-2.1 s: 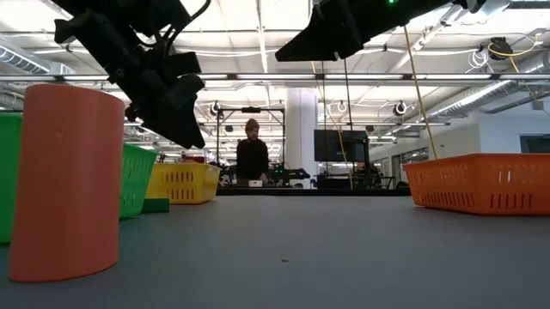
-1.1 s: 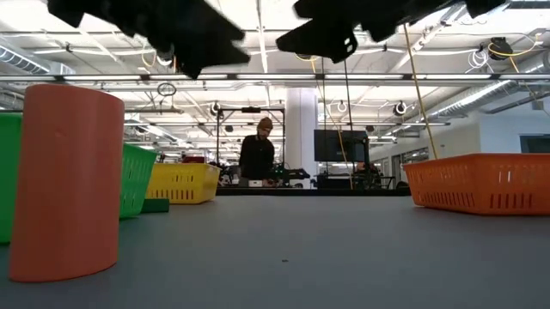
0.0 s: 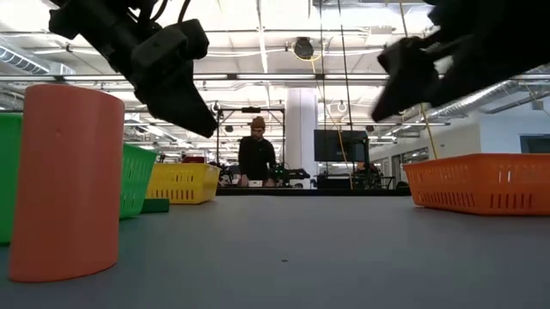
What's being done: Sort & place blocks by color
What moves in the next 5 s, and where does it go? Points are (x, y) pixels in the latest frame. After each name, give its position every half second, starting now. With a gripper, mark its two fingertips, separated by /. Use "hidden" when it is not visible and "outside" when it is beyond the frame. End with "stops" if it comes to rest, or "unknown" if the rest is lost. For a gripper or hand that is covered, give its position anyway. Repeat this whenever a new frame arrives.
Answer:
short green block: hidden hidden hidden hidden hidden hidden (421, 91) (325, 26) (307, 15) (290, 4) (289, 6)
robot's left gripper: (213, 134)/(216, 128) (210, 118)/(214, 110) (222, 111)/(225, 106) (252, 82)/(256, 75) (253, 81)/(257, 74) (255, 78)/(260, 70) (265, 54)/(268, 46) (269, 6)/(266, 4) (272, 1)/outside (278, 3)/(279, 2) (280, 0)/outside
robot's right gripper: (425, 101)/(374, 117) outside/(494, 48) outside outside outside outside (400, 86)/(387, 79) outside (304, 13)/(305, 10) (298, 5)/(299, 3) (296, 8)/(297, 6)

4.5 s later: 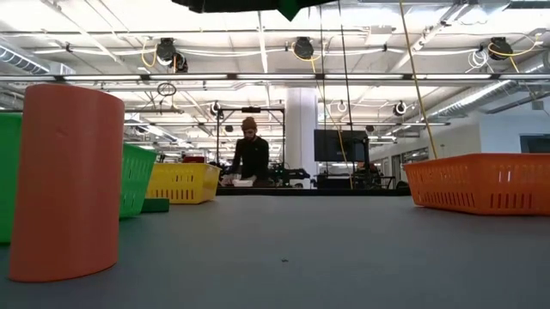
short green block: (290, 4) (289, 6) (288, 7) (260, 14) (192, 54) (117, 104) hidden hidden hidden hidden hidden
robot's left gripper: (278, 3)/(279, 2) (280, 0)/outside (280, 0)/outside (268, 25)/(267, 27) (169, 16)/(157, 2) (112, 111)/(102, 101) (135, 117)/(129, 104) (156, 142)/(166, 129) (161, 146)/(166, 139) (260, 60)/(262, 44) (231, 88)/(245, 75)
robot's right gripper: (298, 5)/(299, 3) (296, 8)/(297, 6) (294, 10)/(296, 9) (317, 46)/(318, 42) (341, 107)/(339, 95) (303, 64)/(307, 57) (301, 62)/(306, 56) (302, 63)/(306, 56) (308, 74)/(310, 65) (324, 81)/(323, 70) (352, 85)/(345, 75)

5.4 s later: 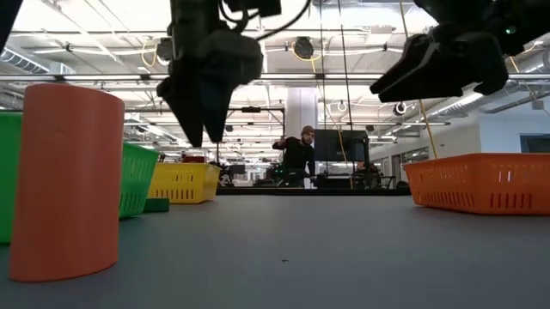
long green block: (143, 205) (143, 205) (143, 205) (144, 205) (152, 176) (170, 103) (113, 60) (36, 68) hidden hidden hidden
robot's left gripper: (198, 148)/(215, 143) (166, 165)/(179, 167) (150, 190)/(160, 195) (145, 212)/(154, 217) (170, 195)/(174, 196) (202, 107)/(207, 103) (138, 67)/(142, 60) (52, 97)/(54, 91) (40, 137)/(52, 138) (69, 140)/(93, 144) (117, 144)/(133, 149)
robot's right gripper: (376, 97)/(370, 90) (383, 84)/(375, 80) (382, 82)/(375, 79) (382, 81)/(374, 77) (382, 81)/(374, 77) (383, 83)/(375, 80) (384, 84)/(376, 81) (382, 71)/(372, 73) stops

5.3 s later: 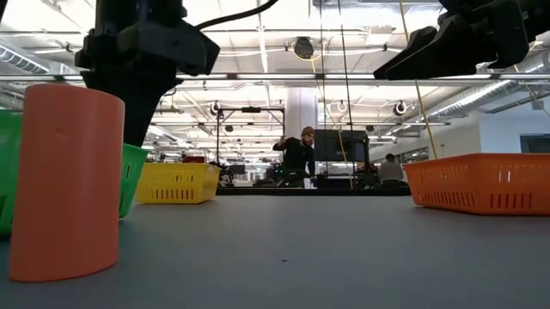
green plastic basket: (60, 176) (54, 176) (48, 177) (45, 177) (45, 177) (45, 177) (47, 178) (48, 179) (57, 179) (65, 179) (81, 179)
robot's left gripper: (118, 146)/(131, 152) (104, 158)/(112, 166) (112, 143)/(119, 147) (134, 58)/(147, 35) outside outside outside outside outside outside/(4, 53) outside

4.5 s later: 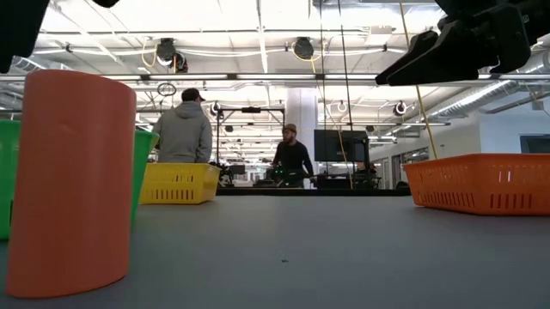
green plastic basket: (65, 179) (81, 179) (97, 178) (107, 178) (109, 179) (109, 179) (115, 179) (91, 179) (88, 179) (82, 178) (72, 178)
robot's left gripper: outside/(4, 53) outside outside outside/(50, 88) (11, 119)/(68, 108) outside/(57, 109) (8, 158)/(64, 150) outside/(4, 185) outside outside outside
robot's right gripper: (386, 81)/(376, 80) (385, 79)/(375, 79) (386, 81)/(375, 79) (386, 80)/(375, 79) (388, 85)/(377, 83) (391, 93)/(379, 89) stops

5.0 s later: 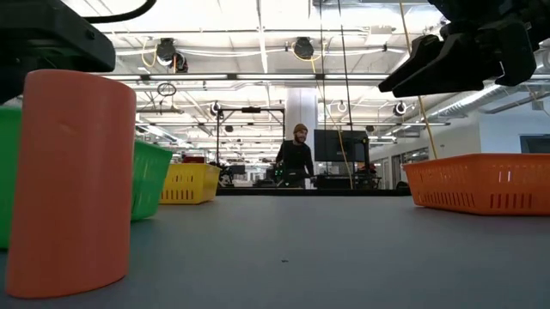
robot's left gripper: outside outside outside/(3, 110) outside outside outside outside (239, 10)/outside outside outside outside
robot's right gripper: (391, 92)/(379, 88) (391, 92)/(379, 88) (391, 93)/(379, 89) (392, 93)/(379, 89) (391, 92)/(379, 89) (391, 93)/(379, 89) (391, 92)/(379, 88) (396, 60)/(373, 70) (376, 63)/(346, 71) outside outside/(221, 34)

